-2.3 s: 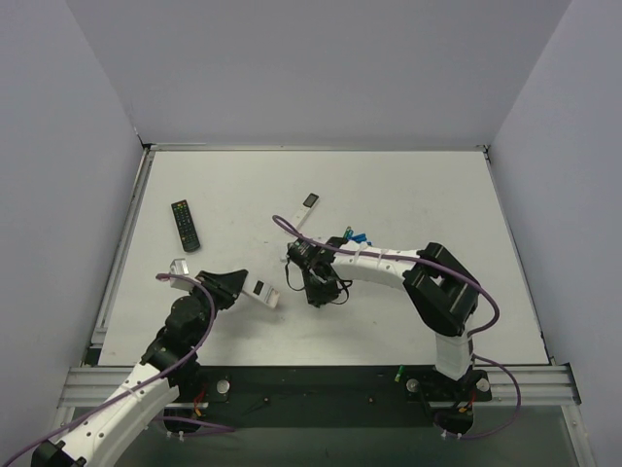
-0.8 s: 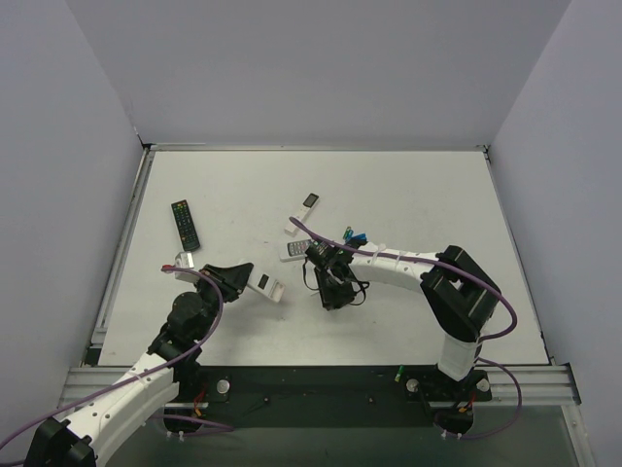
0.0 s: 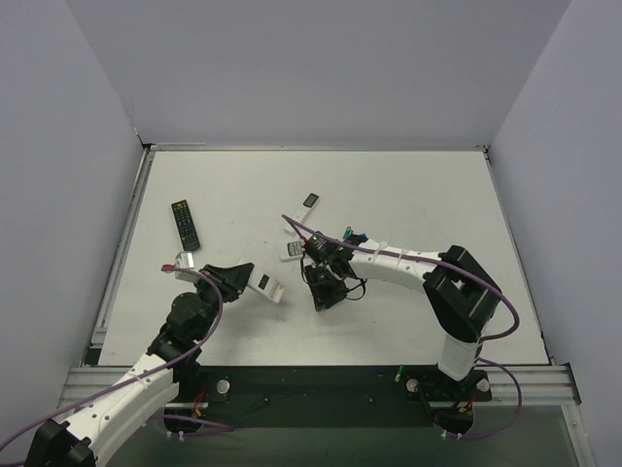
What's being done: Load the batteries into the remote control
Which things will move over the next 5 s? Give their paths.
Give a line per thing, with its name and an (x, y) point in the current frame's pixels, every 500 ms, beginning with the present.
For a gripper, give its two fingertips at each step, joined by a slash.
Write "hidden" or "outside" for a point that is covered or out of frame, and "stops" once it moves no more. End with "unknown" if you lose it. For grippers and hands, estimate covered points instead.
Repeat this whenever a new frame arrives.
white remote with open battery compartment: (263, 283) (261, 285) (261, 306) (265, 313) (265, 314) (266, 313) (272, 311) (279, 313) stops
green battery: hidden (328, 304) hidden hidden hidden hidden hidden hidden hidden (291, 328) (291, 328)
robot's left gripper: (247, 266)/(251, 263) (246, 267)/(250, 265) (249, 287)/(253, 285) (254, 293)/(258, 291) (253, 294)/(258, 291) (254, 293)/(258, 291) (264, 290)/(268, 289) (277, 288)/(280, 286) (280, 284)/(282, 283) stops
robot's right gripper: (318, 309)/(324, 307) (321, 294)/(325, 284) (334, 306)/(332, 298) (326, 310)/(323, 303) (326, 308)/(325, 306) (320, 305)/(320, 305) (293, 303)/(293, 302) (283, 325)/(283, 325) (285, 331)/(285, 330) stops

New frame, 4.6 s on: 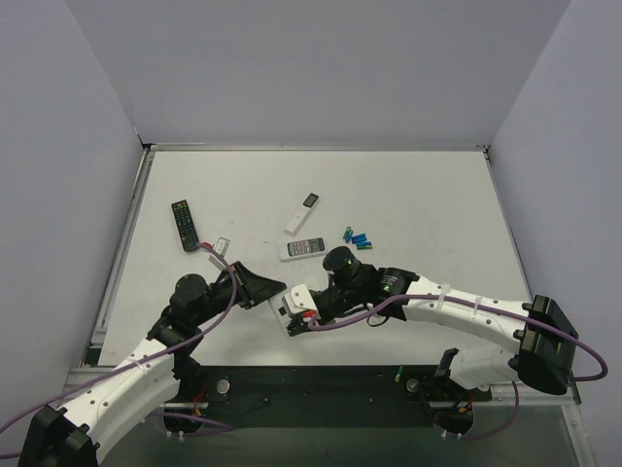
white remote with open battery compartment: (281, 310) (281, 310) (282, 311) (283, 311) (283, 311) (282, 310) (278, 308) (272, 307) (269, 310) stops
robot's left gripper: (282, 284)/(284, 283) (283, 284)/(285, 283) (284, 284)/(287, 284) (285, 286)/(288, 285) (285, 286)/(288, 285) (286, 283)/(288, 282) (281, 282)/(284, 281) (272, 284)/(276, 282) (269, 291)/(273, 288) stops

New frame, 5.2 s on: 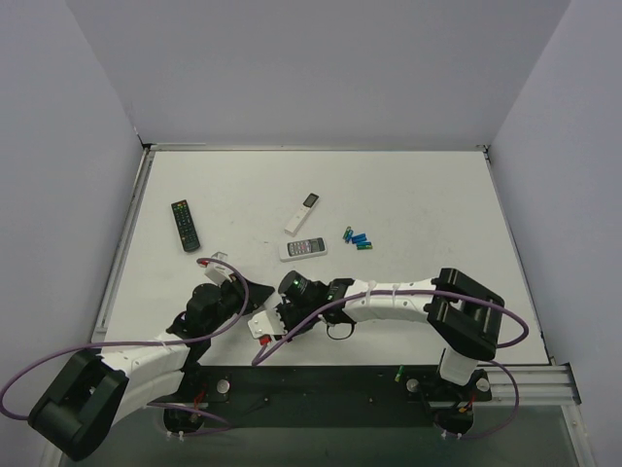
robot's right gripper: (280, 331)/(280, 330) (281, 331)/(280, 330) (280, 331)/(280, 331) (281, 333)/(280, 332) (282, 334)/(280, 331) (283, 334)/(281, 330) (285, 336)/(283, 329) (292, 337)/(289, 329) (298, 339)/(297, 334) (292, 322)/(294, 315) (283, 332)/(287, 326)

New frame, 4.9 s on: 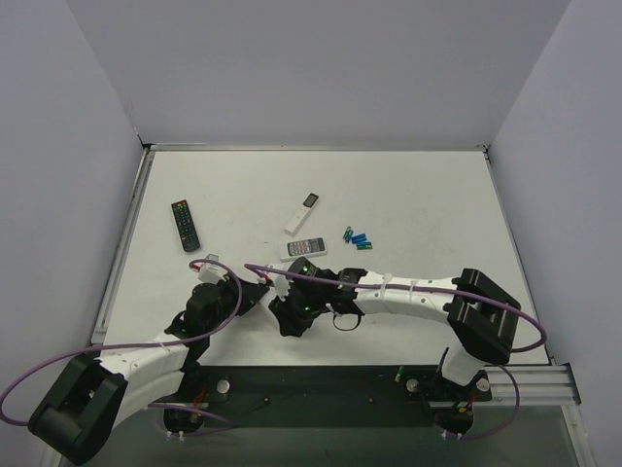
robot's right gripper: (282, 332)/(285, 325) (282, 328)/(285, 324) (282, 328)/(283, 326) (281, 326)/(281, 326) (280, 325)/(280, 324) (285, 328)/(285, 328) (303, 279)/(314, 271) (349, 236)/(365, 236) (352, 231)/(365, 231) (346, 223)/(351, 222) (343, 227)/(347, 227)

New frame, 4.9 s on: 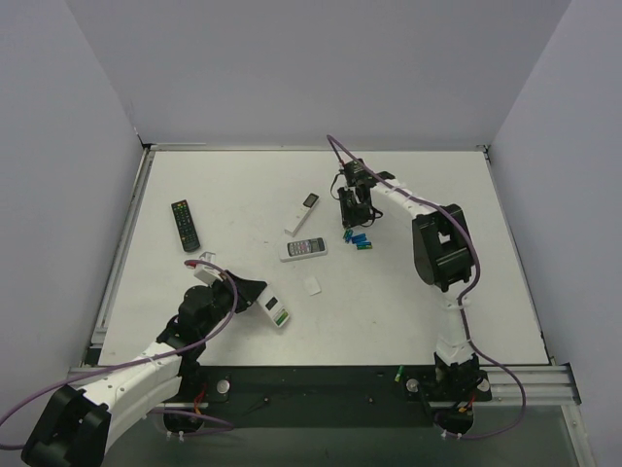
white remote with open battery compartment: (271, 305) (271, 304) (270, 304) (266, 305) (262, 315) (263, 317) (267, 316) (270, 315) (273, 313) (275, 311) (277, 308)
green battery: (282, 318) (281, 318) (281, 317) (277, 321) (272, 330) (273, 332) (276, 332) (279, 332) (282, 330) (286, 328) (289, 326)
green battery: (347, 233) (342, 238) (338, 244) hidden hidden hidden hidden (327, 297) hidden hidden hidden
robot's left gripper: (261, 284)/(265, 282) (261, 285)/(265, 283) (261, 283)/(264, 281) (257, 285)/(261, 284) (251, 295)/(254, 293) (252, 296)/(256, 294) (256, 290)/(260, 288) (262, 291)/(266, 290) (267, 295)/(270, 294) (268, 295)/(272, 294) (272, 289)/(275, 288)
robot's right gripper: (345, 227)/(348, 226) (340, 230)/(342, 229) (333, 238)/(333, 238) (323, 281)/(323, 281) (324, 300)/(324, 300) (320, 304)/(317, 290) (320, 287)/(336, 256) (333, 298)/(342, 283) (330, 296)/(333, 286) (332, 299)/(332, 298) (321, 300)/(321, 300)

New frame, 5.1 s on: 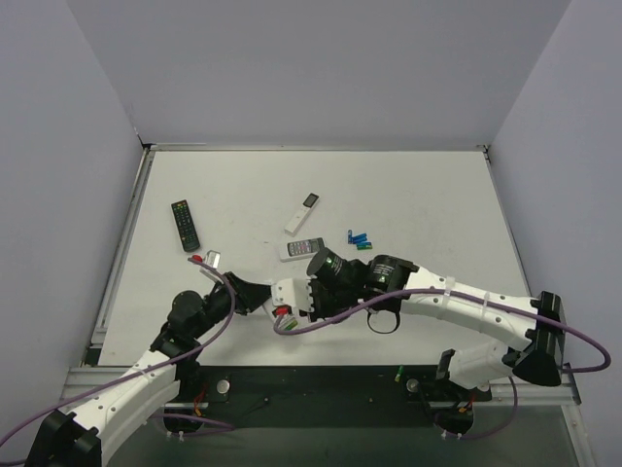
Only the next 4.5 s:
robot's right gripper: (317, 307)/(317, 306) (312, 317)/(311, 317) (303, 322)/(303, 321) (300, 325)/(300, 324) (296, 327)/(296, 327) stops

